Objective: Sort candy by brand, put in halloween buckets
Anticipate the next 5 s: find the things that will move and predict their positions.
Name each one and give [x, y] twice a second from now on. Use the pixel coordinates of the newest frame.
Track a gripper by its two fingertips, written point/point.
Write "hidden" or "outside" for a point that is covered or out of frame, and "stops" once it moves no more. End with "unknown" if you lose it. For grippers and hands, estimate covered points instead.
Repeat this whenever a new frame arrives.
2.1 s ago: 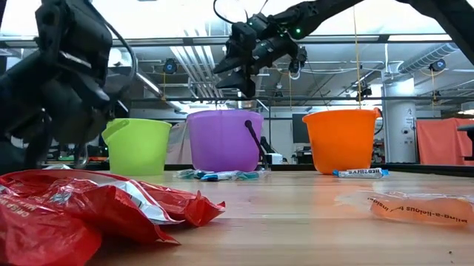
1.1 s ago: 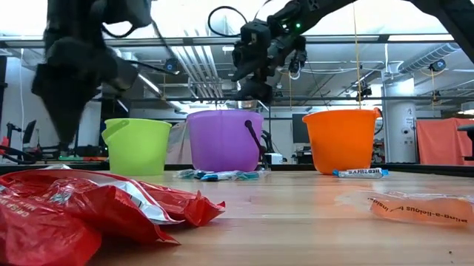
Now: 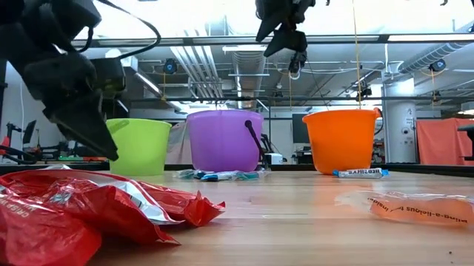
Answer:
white and blue Hershey's candy bar: hidden [108, 174] [115, 135] [122, 96] hidden hidden hidden hidden [268, 83] [230, 75] [178, 81]
robot's left gripper: [115, 158]/[114, 152] [100, 184]/[96, 184] [96, 185]/[96, 185] [125, 97]/[125, 96] outside outside outside [176, 11]/[182, 2] [169, 43]/[176, 37] [177, 40]/[183, 33] [153, 29]/[161, 25]
robot's right gripper: [259, 41]/[266, 55] [257, 36]/[266, 50] [258, 38]/[266, 51] [248, 32]/[255, 46] outside outside outside [218, 18]/[219, 19] [280, 76]/[280, 76] [232, 55]/[232, 56] [179, 59]/[179, 61]

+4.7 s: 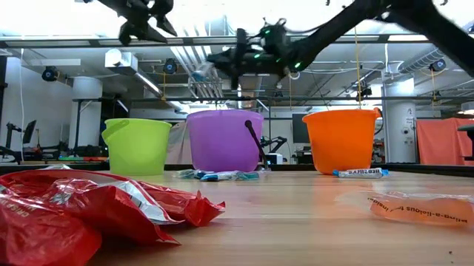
white and blue Hershey's candy bar: [204, 69] [160, 89] hidden hidden hidden hidden hidden hidden hidden hidden hidden
robot's left gripper: [168, 39]/[176, 34] [140, 26]/[148, 22] [111, 31]/[117, 25] [72, 39]/[69, 23] outside outside outside outside outside outside outside
robot's right gripper: [208, 59]/[208, 60] [163, 75]/[163, 77] [151, 88]/[153, 91] [169, 63]/[173, 71] [199, 20]/[204, 30] [214, 21]/[219, 32] [223, 15]/[227, 27] [219, 3]/[221, 16] outside outside outside

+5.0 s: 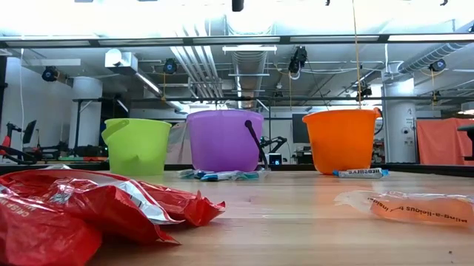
small clear-wrapped candy: hidden hidden hidden hidden hidden hidden hidden hidden [22, 106] [123, 72] hidden
robot's left gripper: outside outside outside [163, 13]/[172, 0] [148, 25]/[156, 17] outside outside outside outside [151, 44]/[151, 44] [214, 76]/[214, 76]
robot's right gripper: outside outside outside [302, 90]/[303, 90] [324, 110]/[331, 110] [305, 90]/[315, 93] [297, 90]/[307, 93] [297, 90]/[307, 93] [297, 90]/[307, 93] [284, 84]/[292, 88] [287, 87]/[295, 91]

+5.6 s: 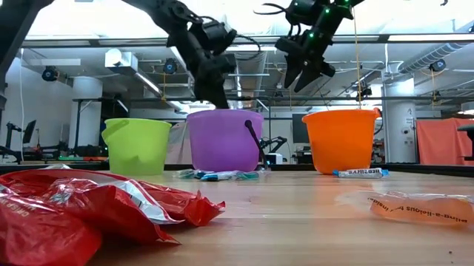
white and blue Hershey's candy bar: [361, 174] [361, 174] [361, 174] [361, 174] [366, 174] [371, 174] [353, 178] [353, 178] [348, 177] [346, 174] [300, 84]
robot's left gripper: [226, 109]/[226, 109] [224, 114]/[226, 111] [220, 39]/[224, 33] outside outside outside outside outside outside outside outside
robot's right gripper: [287, 90]/[296, 94] [286, 86]/[295, 92] [342, 46]/[349, 62] [389, 139]/[401, 143] [373, 155]/[390, 160] [378, 172]/[393, 176] [350, 128]/[354, 133] [373, 152]/[357, 151] [385, 193]/[369, 189] [368, 178]/[367, 178] [313, 91]/[313, 91]

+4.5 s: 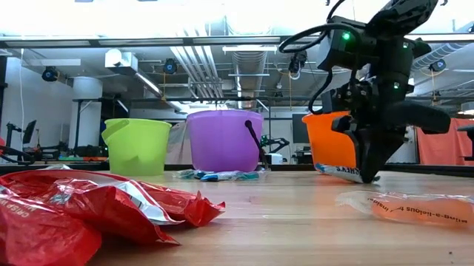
white and blue Hershey's candy bar: [346, 174] [300, 84] [259, 50] [235, 40] [225, 30] [220, 29] [214, 31] [185, 48] [126, 101] hidden hidden
robot's left gripper: outside outside outside [205, 9]/[206, 3] [212, 28]/[216, 15] [225, 28]/[229, 16] [226, 22]/[226, 21] [184, 65]/[185, 65] [149, 109]/[149, 109] [150, 101]/[156, 100] [180, 43]/[185, 36]
robot's right gripper: [368, 178]/[367, 178] [313, 91]/[313, 91] [265, 55]/[265, 55] [234, 52]/[234, 52] [227, 42]/[227, 42] [222, 43]/[222, 43] [222, 42]/[223, 43] [223, 48]/[229, 53] [223, 49]/[229, 54] [233, 52]/[240, 62] [383, 36]/[394, 53]

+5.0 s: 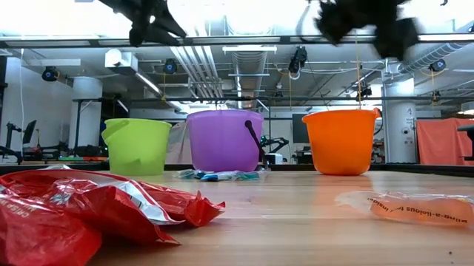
red wrapped candy bar: hidden hidden hidden [306, 100] [306, 100] [305, 98] [324, 96] hidden hidden hidden hidden
robot's left gripper: [180, 43]/[185, 36] [180, 42]/[184, 34] [184, 50]/[189, 43] [186, 51]/[191, 44] [183, 55]/[189, 48] [175, 63]/[182, 57] [170, 68]/[179, 61] [145, 82]/[154, 72] [70, 110]/[73, 106] [56, 149]/[48, 151] [54, 170]/[47, 174]
robot's right gripper: [383, 36]/[394, 53] outside outside [389, 128]/[390, 129] [314, 92]/[315, 92] [317, 100]/[318, 100] [323, 95]/[323, 95] [327, 103]/[333, 106] [304, 68]/[310, 72] [295, 67]/[301, 70] [286, 72]/[291, 75]

